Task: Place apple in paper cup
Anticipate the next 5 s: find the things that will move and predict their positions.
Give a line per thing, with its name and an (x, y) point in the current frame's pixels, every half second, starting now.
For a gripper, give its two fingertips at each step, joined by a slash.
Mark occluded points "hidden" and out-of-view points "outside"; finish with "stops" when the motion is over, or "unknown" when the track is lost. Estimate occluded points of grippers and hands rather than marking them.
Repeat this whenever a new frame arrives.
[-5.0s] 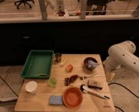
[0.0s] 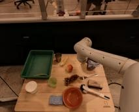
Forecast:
robot's right gripper: (85, 71)/(78, 60) (84, 71)/(77, 60) (83, 72)/(76, 61) (81, 72)/(74, 62) (80, 72)/(72, 63) (78, 72)/(70, 63) (77, 72)/(69, 63) (77, 72)/(68, 63) (76, 72)/(68, 63) (76, 72)/(67, 63) (75, 72)/(67, 64)

